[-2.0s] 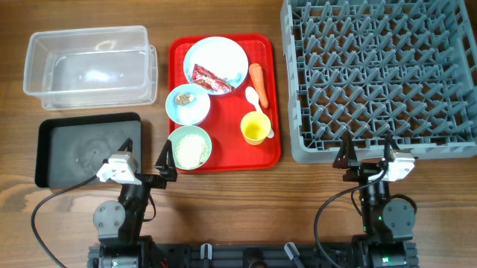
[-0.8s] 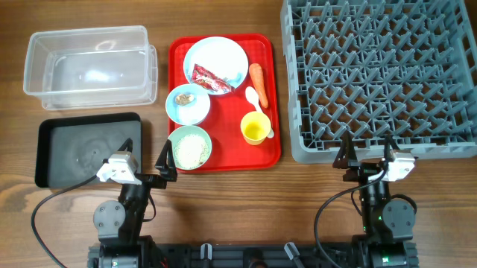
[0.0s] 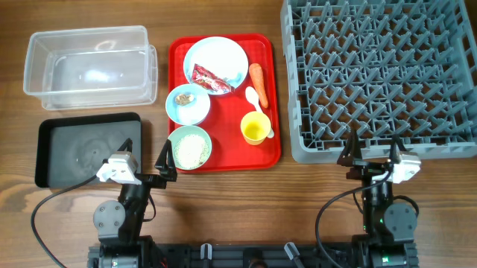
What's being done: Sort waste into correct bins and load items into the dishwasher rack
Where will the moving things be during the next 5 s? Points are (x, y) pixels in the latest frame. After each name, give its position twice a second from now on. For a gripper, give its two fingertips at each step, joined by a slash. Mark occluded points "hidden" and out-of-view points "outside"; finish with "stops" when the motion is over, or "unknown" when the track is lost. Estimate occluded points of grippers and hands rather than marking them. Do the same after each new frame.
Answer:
red wrapper: (211, 80) (211, 80) (211, 80) (211, 80) (211, 80) (210, 80) (209, 79) (208, 77) (207, 74) (166, 55) (115, 51)
crumpled white napkin: (224, 71) (224, 71) (224, 71) (224, 71) (224, 71) (224, 71) (223, 71) (222, 72) (220, 71) (178, 50) (127, 40)
robot's left gripper: (131, 139)/(167, 140) (131, 139)/(167, 140) (128, 131)/(163, 128) (127, 54)/(164, 47) (170, 28)/(205, 23) (196, 59)/(228, 58) (200, 67)/(231, 61) (206, 70)/(226, 66) (216, 64)/(216, 64) (176, 24)/(176, 24) (90, 54)/(109, 39)
robot's right gripper: (356, 131)/(395, 136) (346, 133)/(388, 129) (345, 122)/(397, 110) (330, 76)/(376, 62) (324, 75)/(365, 59) (322, 78)/(362, 63) (322, 81)/(361, 66) stops

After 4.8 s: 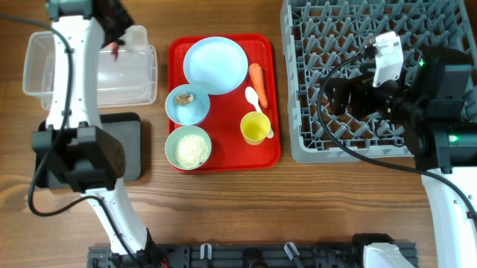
red wrapper: (115, 46) (115, 59) (115, 71) (116, 81) stops
crumpled white napkin: (126, 37) (127, 45) (129, 53) (130, 59) stops
light blue bowl: (188, 104) (188, 104) (188, 104) (188, 104) (188, 104) (188, 104) (189, 101) (189, 98) (190, 95) (144, 110) (113, 120)
brown food scrap: (184, 98) (184, 98) (184, 98) (184, 98) hidden hidden hidden hidden hidden (113, 130) hidden
robot's left gripper: (114, 32)/(114, 32) (83, 57)/(111, 34) (93, 67)/(110, 55) (134, 50)/(164, 43) (198, 95)/(222, 95) (205, 106)/(225, 107) (210, 110)/(219, 110) (212, 108)/(212, 108) (213, 91)/(213, 91) (162, 98)/(162, 98) (112, 99)/(112, 99)

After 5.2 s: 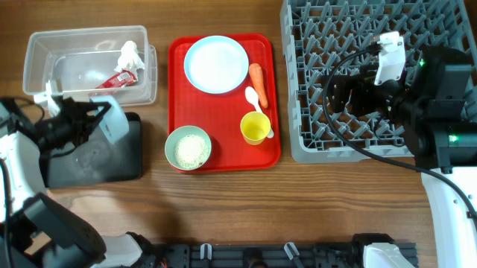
light blue bowl: (111, 118) (83, 131) (67, 127) (60, 125) (68, 79) (166, 53) (192, 73) (191, 94) (190, 105) stops
brown food scrap: hidden hidden hidden (88, 168) (90, 156) stops
robot's left gripper: (110, 106)/(110, 106) (78, 118)/(78, 118) (59, 117)/(59, 117) (48, 116)/(48, 116) (61, 76)/(61, 76) (190, 44)/(190, 44) (214, 77)/(214, 77) (203, 100)/(214, 100) (193, 101)/(218, 101) (201, 148)/(222, 145) (203, 154)/(214, 152)

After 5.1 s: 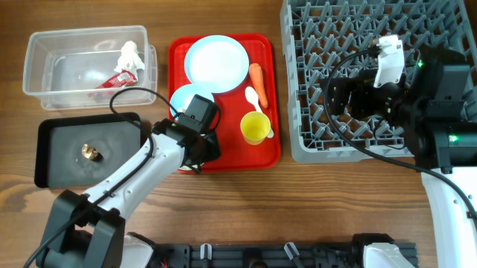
green bowl: (189, 148) (187, 148) (189, 149) (194, 145) (170, 129) (132, 126) (119, 124) (105, 119) (102, 120) (109, 121) (110, 124)
white rice: (192, 150) (190, 151) (192, 151) (196, 148) (170, 133) (129, 130) (115, 131) (104, 135) (102, 144) (107, 148) (109, 150)
robot's left gripper: (203, 154)/(212, 151) (207, 150)/(209, 150) (210, 148)/(210, 148) (216, 141)/(216, 141) (184, 112)/(184, 112) (131, 111)/(131, 111) (117, 112)/(117, 112) (97, 109)/(97, 109) (93, 110)/(93, 110) (99, 110)/(99, 110) (103, 114)/(103, 113)

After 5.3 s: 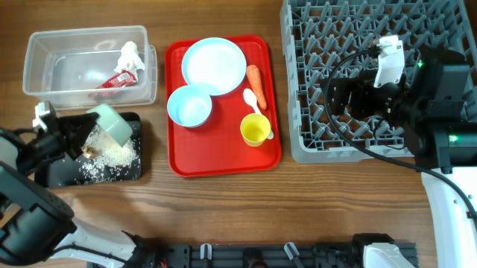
green bowl: (111, 125) (99, 130) (98, 128) (117, 119) (141, 115) (173, 130) (194, 140) (203, 146) (209, 150) stops
robot's left gripper: (98, 115)/(98, 115) (85, 121)/(85, 121) (86, 121)/(86, 121) (85, 119)/(85, 119) (142, 99)/(142, 99) (207, 130)/(207, 130) (211, 137)/(211, 137) (212, 136)/(218, 136) (221, 119)/(242, 119) (234, 117)/(249, 119) (240, 121)/(243, 122)

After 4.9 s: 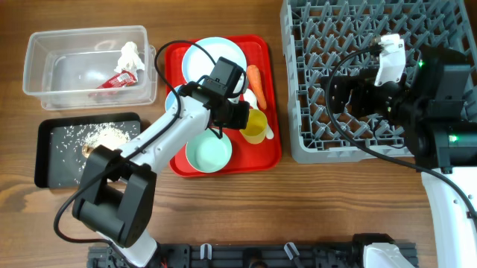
yellow cup: (253, 126) (256, 127) (245, 67) (250, 68) (254, 69) (260, 65) (298, 59) (344, 68) (353, 104) (340, 132) (336, 132)
robot's left gripper: (239, 119)/(243, 120) (244, 124)/(244, 124) (232, 67)/(232, 67) (238, 64)/(238, 64) (245, 68)/(245, 68) (245, 68)/(245, 67) (245, 68)/(245, 67) (239, 70)/(244, 67) (199, 84)/(212, 78) (193, 85)/(207, 79) (191, 86)/(209, 78)
robot's right gripper: (322, 80)/(360, 72) (322, 80)/(360, 72) (308, 69)/(340, 50) (278, 77)/(289, 47) (248, 83)/(253, 59) (249, 80)/(253, 61) (300, 54)/(309, 44) (346, 66)/(365, 76) (337, 100)/(365, 110) (333, 112)/(361, 119) (331, 84)/(362, 91)

